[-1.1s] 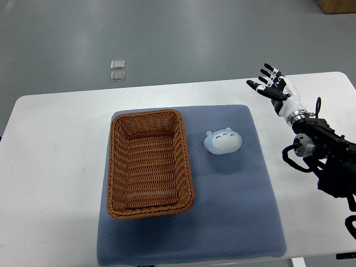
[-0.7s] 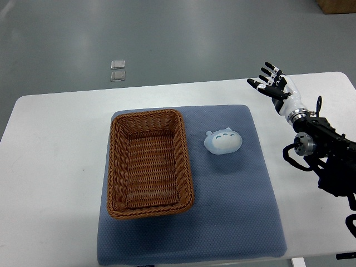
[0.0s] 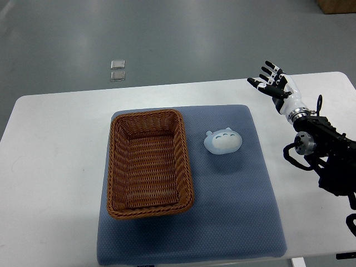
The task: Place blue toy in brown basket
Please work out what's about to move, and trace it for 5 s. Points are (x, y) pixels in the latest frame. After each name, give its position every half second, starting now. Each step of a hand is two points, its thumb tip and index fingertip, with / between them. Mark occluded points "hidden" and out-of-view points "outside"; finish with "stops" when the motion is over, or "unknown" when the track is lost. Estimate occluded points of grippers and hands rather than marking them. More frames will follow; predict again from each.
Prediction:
blue plush toy: (223, 141) (223, 141) (223, 141) (223, 141) (223, 141) (224, 141) (227, 139) (209, 129) (159, 128) (145, 141) (149, 161)
five-fingered robot hand: (249, 80)/(260, 76) (242, 83)/(253, 78) (236, 87)/(246, 81) (223, 107)/(224, 87) (220, 138)/(200, 105) (225, 152)/(201, 125) (226, 151)/(210, 132) (207, 138)/(194, 123) (160, 137)/(143, 122) (153, 143)/(128, 125) (182, 123)/(157, 90)

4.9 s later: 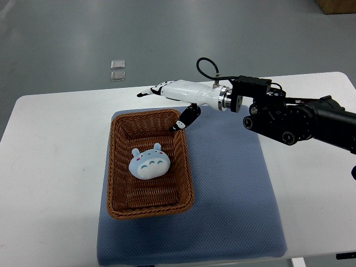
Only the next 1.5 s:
blue plush toy: (150, 163) (149, 156) stops
five-fingered robot hand: (171, 130)/(138, 96) (222, 98)/(229, 68) (238, 93)/(248, 78) (248, 89)/(259, 85)

